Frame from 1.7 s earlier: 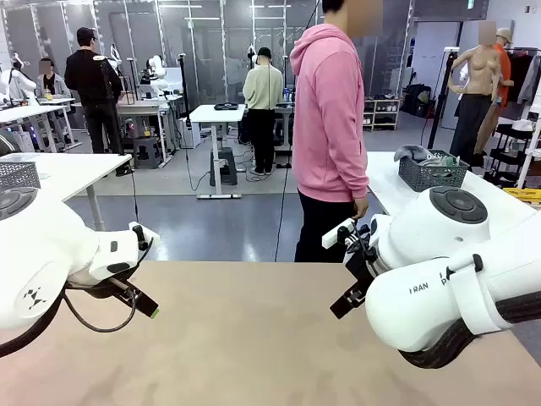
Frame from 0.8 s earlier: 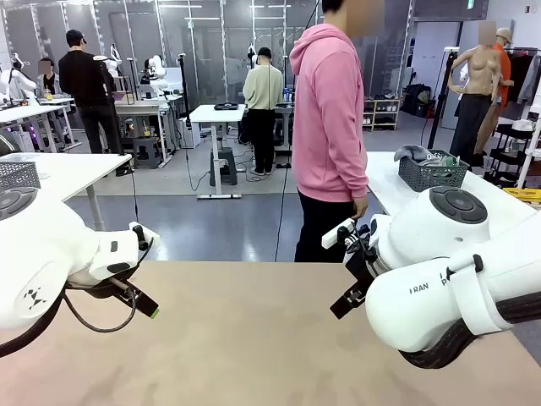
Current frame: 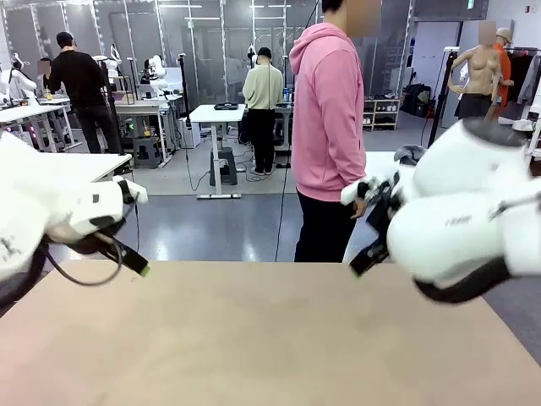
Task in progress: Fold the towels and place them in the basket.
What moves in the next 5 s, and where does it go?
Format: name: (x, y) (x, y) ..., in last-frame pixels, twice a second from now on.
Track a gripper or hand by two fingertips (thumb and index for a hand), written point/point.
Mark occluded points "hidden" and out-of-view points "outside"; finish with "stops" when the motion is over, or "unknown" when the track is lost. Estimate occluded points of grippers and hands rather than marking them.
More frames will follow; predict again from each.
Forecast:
green towel: hidden hidden (438, 164) (438, 164) (438, 164) (427, 162) (418, 146) (415, 133) (405, 137) (395, 147) (384, 157)
dark gray plastic basket: (433, 172) (433, 172) (433, 172) (433, 172) (432, 172) (419, 170) (414, 153) (425, 127) (424, 128) (415, 146) (406, 164)
gray towel: (414, 156) (414, 156) (414, 156) hidden hidden hidden (394, 146) (405, 132) hidden hidden hidden
gray towel: hidden hidden (425, 162) hidden hidden hidden hidden (413, 134) hidden hidden hidden
green towel: hidden hidden (438, 164) (438, 164) (438, 164) (427, 162) (418, 146) (414, 136) hidden hidden hidden
hand on the left: (363, 213)/(353, 219) (356, 210)/(346, 215) (350, 206)/(339, 211) (379, 192)/(374, 197) (417, 176)/(420, 182) (428, 164)/(435, 170) (421, 143)/(427, 150) (430, 119)/(435, 125) (427, 120)/(432, 127) (415, 136)/(419, 144) (403, 152)/(407, 160)
hand on the right: outside outside outside outside outside outside outside (401, 107)/(407, 106) (400, 115)/(406, 114) (399, 130)/(406, 127) (398, 144)/(406, 141)
robot's left gripper: (143, 268)/(114, 251) (69, 183)/(35, 170) outside outside stops
robot's right gripper: (389, 249)/(359, 267) (461, 151)/(423, 166) (539, 103)/(492, 121) outside/(524, 109) outside/(520, 112) stops

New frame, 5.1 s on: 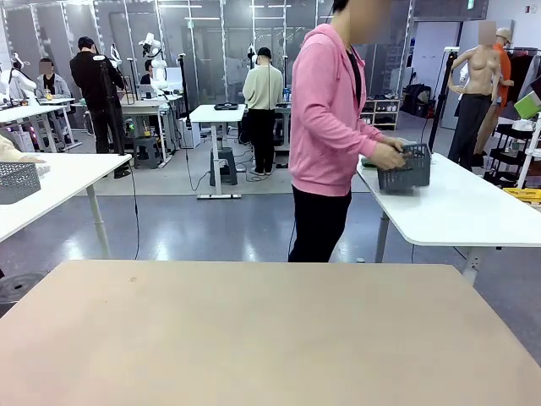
green towel: (382, 159) (385, 159) (388, 158) (391, 158) (391, 158) (391, 158) (391, 158) (391, 157) (381, 154) (364, 151) (341, 171)
dark gray plastic basket: (404, 167) (437, 180) (469, 192) (502, 204) stops
hand on the left: (401, 156)/(404, 163) (382, 176)/(382, 184) (363, 197)/(361, 205) (344, 218)/(339, 226) (356, 224)/(349, 231) (367, 239)/(355, 245) (366, 225)/(355, 232) (361, 204)/(353, 211) (364, 175)/(361, 182) (373, 141)/(375, 147) (336, 172)/(336, 180)
hand on the right: (397, 147)/(406, 144) (424, 157)/(433, 157) (450, 166)/(460, 170) (476, 176)/(488, 184) (435, 176)/(443, 183) (394, 164)/(399, 172) (381, 157)/(387, 161) (374, 152)/(382, 152) (369, 137)/(378, 137) (366, 117)/(374, 116) (347, 121)/(353, 129)

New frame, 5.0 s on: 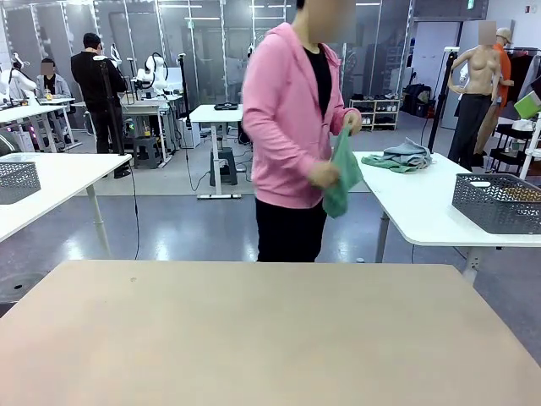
green towel: (341, 171) (269, 227) (253, 211) (249, 264) (246, 318) (244, 338) stops
hand on the left: (336, 172)/(336, 180) (232, 203)/(236, 210) (196, 175)/(199, 186) (196, 218)/(197, 230) (195, 262)/(194, 274) (198, 268)/(195, 280) (216, 258)/(212, 268) (245, 256)/(240, 266) (303, 242)/(297, 251) outside outside
hand on the right: (347, 121)/(353, 129) (308, 180)/(308, 188) (302, 184)/(306, 190) (305, 226)/(310, 236) (307, 268)/(313, 281) (319, 265)/(331, 277) (323, 232)/(331, 242) outside (359, 163)/(365, 166) outside outside
robot's left gripper: outside outside outside outside outside outside (70, 215)/(66, 171) (111, 315)/(118, 264) (112, 313)/(118, 262) (121, 334)/(129, 283) (150, 383)/(161, 331)
robot's right gripper: outside/(520, 112) outside/(520, 112) outside/(520, 112) outside/(520, 112) outside/(520, 112) outside/(501, 111) (414, 176)/(399, 226) (371, 271)/(370, 328) (371, 269)/(370, 326) (347, 303)/(348, 361) (317, 344)/(321, 399)

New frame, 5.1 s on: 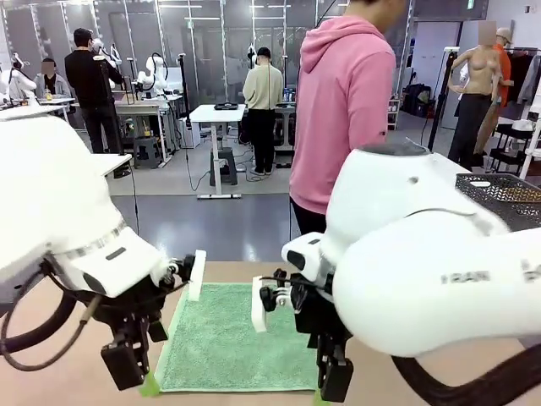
gray towel: (407, 151) (407, 152) (407, 153) (402, 134) (391, 141) (385, 150) (385, 153) (406, 145) (427, 158) (418, 180) (405, 186)
hand on the left: outside (369, 193)/(363, 200) (370, 186)/(365, 195) (383, 171)/(377, 182) (397, 148)/(396, 157) (404, 144)/(405, 152) (405, 155)/(404, 164) (429, 129)/(431, 136) (432, 136)/(436, 143) (408, 174)/(407, 183) (390, 188)/(385, 198)
hand on the right: outside (404, 142)/(413, 140) (403, 145)/(411, 143) (399, 110)/(406, 107) (393, 105)/(400, 103) (390, 112)/(398, 111) (390, 117)/(399, 116) (405, 107)/(413, 104) (402, 124)/(410, 122) outside outside
robot's left gripper: (153, 390)/(164, 339) (160, 404)/(170, 356) (151, 404)/(161, 359) (150, 404)/(160, 358) (151, 396)/(163, 352) (157, 403)/(168, 360) outside/(165, 366) outside/(164, 371) outside/(164, 375) (159, 404)/(165, 378) (161, 397)/(162, 392)
robot's right gripper: (314, 351)/(318, 404) (313, 372)/outside (319, 363)/outside (319, 363)/outside (318, 366)/outside (317, 367)/outside (321, 370)/outside (319, 369)/outside (321, 373)/outside (321, 392)/(321, 395) (318, 383)/(318, 389)

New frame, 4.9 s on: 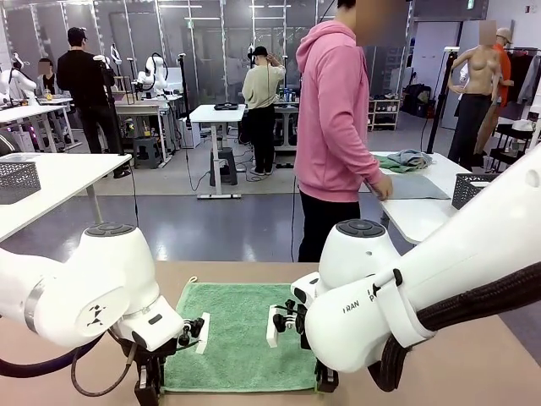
gray towel: (407, 186) (399, 186) (401, 184) (403, 184) (404, 186) (402, 183) (396, 175) (395, 173) (398, 179) (399, 185) hidden
hand on the left: (391, 189)/(385, 199) (389, 184)/(383, 195) (417, 177)/(415, 186) (436, 178)/(436, 186) (430, 187)/(429, 197) (408, 188)/(408, 196) (400, 186)/(401, 193) (399, 191)/(401, 198) (400, 192)/(402, 199) (402, 188)/(404, 196) outside
hand on the right: outside outside outside outside outside outside (383, 151)/(392, 151) (392, 154)/(403, 153) (400, 167)/(411, 168) (403, 178)/(415, 183) outside
robot's left gripper: (161, 398)/(163, 390) (161, 396)/(161, 396) (167, 383)/(167, 383) (161, 367)/(161, 367) (157, 389)/(163, 371) (157, 398)/(163, 374) (151, 403)/(157, 379) (156, 395)/(159, 383) (157, 391)/(158, 386) (165, 373)/(165, 368) (160, 349)/(161, 344)
robot's right gripper: (319, 386)/(319, 388) (318, 383)/(318, 386) (313, 378)/(313, 382) (307, 359)/(307, 362) (311, 363)/(311, 367) (311, 369)/(311, 372) (311, 371)/(311, 374) (311, 371)/(311, 374) (311, 371)/(311, 374) (308, 366)/(308, 369) (314, 346)/(314, 349)

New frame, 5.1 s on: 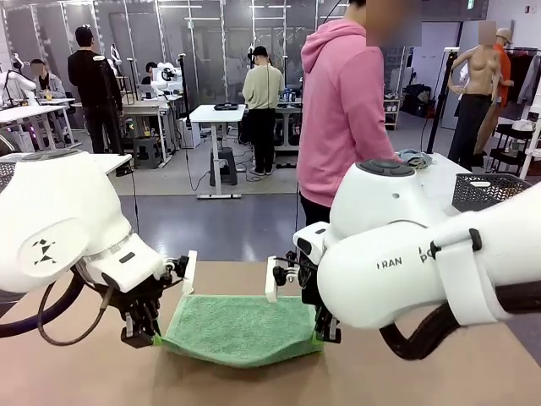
green towel: (242, 329) (242, 329) (242, 327) (242, 327) (243, 325) (243, 321) stops
gray towel: (412, 159) (412, 159) (412, 159) (412, 159) (412, 159) (412, 159) (411, 157) (410, 150) (406, 145) (393, 161) hidden
hand on the right: outside outside outside outside outside (394, 152)/(403, 152) (403, 149)/(412, 147) (412, 132)/(420, 127) (402, 114)/(409, 109) (391, 136)/(401, 133) (376, 154)/(382, 154)
robot's left gripper: (158, 344)/(159, 339) (171, 311)/(172, 307) (173, 307)/(173, 303) (175, 306)/(176, 303) (185, 298)/(185, 295) (184, 294)/(184, 291) (180, 295)/(180, 292) (183, 297)/(182, 273) (182, 289)/(180, 264) (181, 299)/(177, 273) (182, 292)/(177, 266)
robot's right gripper: (316, 339)/(316, 342) (311, 313)/(311, 315) (313, 309)/(313, 311) (310, 309)/(310, 311) (304, 305)/(305, 307) (308, 299)/(308, 301) (308, 292)/(308, 294) (308, 274)/(308, 300) (308, 262)/(305, 288) (305, 264)/(297, 290) (311, 263)/(299, 287)

